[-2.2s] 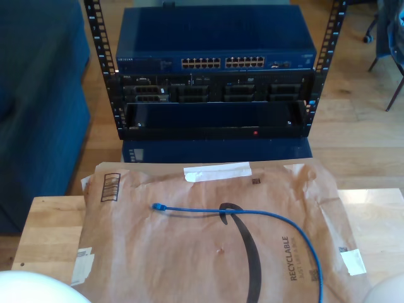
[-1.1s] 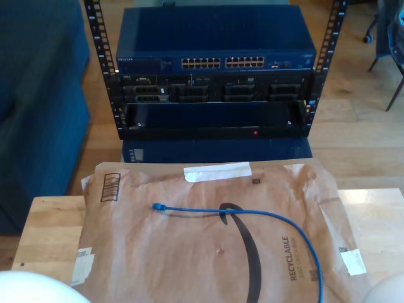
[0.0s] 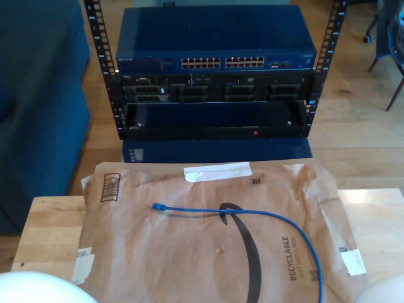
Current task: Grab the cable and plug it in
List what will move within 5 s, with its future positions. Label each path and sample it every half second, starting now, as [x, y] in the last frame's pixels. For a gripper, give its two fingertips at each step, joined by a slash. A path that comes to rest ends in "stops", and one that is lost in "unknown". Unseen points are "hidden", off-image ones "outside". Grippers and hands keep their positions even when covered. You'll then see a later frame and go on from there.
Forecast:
robot's left gripper: outside outside outside outside [3, 293]/[15, 256] [27, 281]/[36, 246] [34, 280]/[42, 247] [37, 269]/[44, 237] stops
robot's right gripper: outside outside outside outside [355, 162]/[359, 200] [255, 152]/[253, 190] [208, 156]/[195, 191] [179, 192]/[168, 224] [175, 197]/[165, 225] [171, 198]/[165, 217] [183, 199]/[182, 202]

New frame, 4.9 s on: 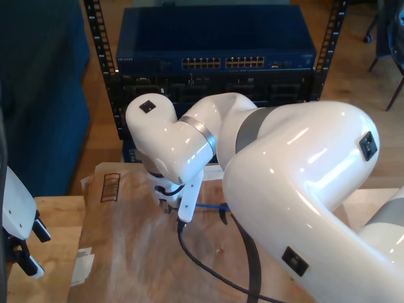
blue ethernet cable: [282, 217] [292, 206] [343, 213] [322, 213] [302, 212] [293, 212] [291, 213] [288, 215] [283, 215] [267, 210] [256, 197]
robot's left gripper: [37, 270]/[44, 237] [52, 261]/[59, 229] [146, 219]/[153, 189] [188, 192]/[202, 159] [189, 165]/[201, 131] [192, 161]/[203, 133] [197, 159]/[204, 140] [200, 157]/[204, 146] [202, 152]/[204, 148] [187, 144]/[189, 142] [167, 121]/[169, 120]
robot's right gripper: [182, 200]/[181, 203] [196, 176]/[195, 179] [266, 178]/[266, 182] [251, 156]/[250, 159] [237, 154]/[236, 157] [235, 159]/[235, 162] [232, 161]/[231, 164] [228, 164]/[228, 167] [231, 146]/[230, 164] [230, 96]/[234, 145] [198, 67]/[205, 127]

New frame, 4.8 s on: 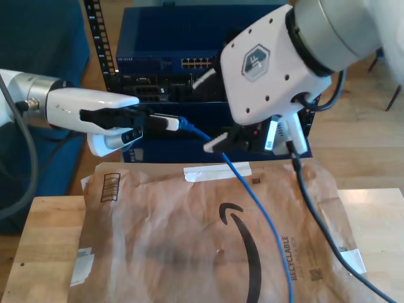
blue ethernet cable: [256, 201] [256, 192] [256, 186] [256, 182] [256, 179] [258, 178] [260, 178] [266, 175] [286, 176] [325, 183] [372, 192]
robot's left gripper: [172, 126]/[174, 125] [158, 117]/[161, 117] [150, 116]/[154, 117] [146, 110]/[150, 110] [143, 110]/[148, 109] [141, 107]/[146, 106] [141, 108]/[147, 107] [126, 111]/[146, 110] [110, 100]/[142, 99] [73, 150]/[86, 138] outside
robot's right gripper: [200, 87]/[211, 143] [188, 62]/[196, 128] [180, 68]/[185, 134] [171, 69]/[174, 133] [168, 78]/[170, 122] [161, 91]/[163, 119] [160, 98]/[162, 118] [163, 100]/[163, 108] [166, 95]/[165, 104] [238, 94]/[237, 101] [302, 127]/[301, 132]

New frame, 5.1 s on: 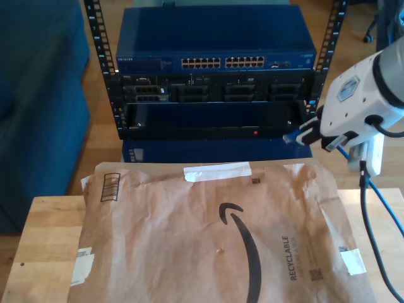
blue ethernet cable: [377, 193] [379, 204] [380, 210] [380, 210] [381, 208] [381, 191] [381, 192] [381, 194] [377, 196] [369, 191] [350, 183]
robot's right gripper: [308, 135]/[307, 140] [308, 155]/[307, 159] [311, 164]/[309, 168] [311, 164]/[309, 169] [314, 159]/[313, 163] [311, 119]/[309, 124] [314, 121]/[313, 126] [311, 95]/[310, 100] [296, 94]/[295, 100] [288, 89]/[287, 94] [278, 74]/[276, 79]

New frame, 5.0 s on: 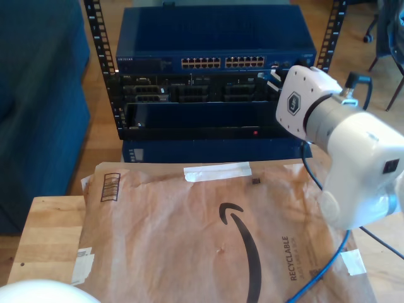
blue ethernet cable: [350, 183] [341, 174] [338, 175] [332, 165] [328, 168] [326, 169] [324, 170] [317, 174] [315, 172] [319, 172] [318, 171]
robot's right gripper: [278, 74]/[276, 79] [272, 66]/[270, 70] [273, 74]/[271, 78] [276, 60]/[275, 65] [272, 60]/[271, 63] [276, 65]/[276, 69] [269, 70]/[268, 74] [262, 70]/[262, 73] [260, 67]/[259, 70] [265, 70]/[264, 74] [264, 68]/[263, 71]

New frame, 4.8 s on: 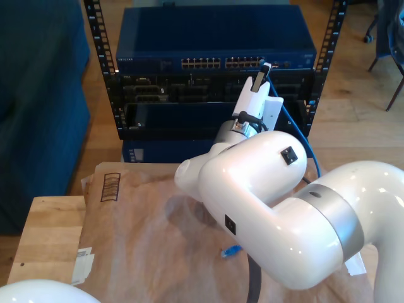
robot's right gripper: [265, 69]/[264, 73] [264, 68]/[264, 71] [265, 65]/[264, 69] [260, 66]/[259, 69] [262, 66]/[261, 69] [263, 63]/[261, 72] [271, 79]/[266, 105] [324, 63]/[317, 103] outside outside outside

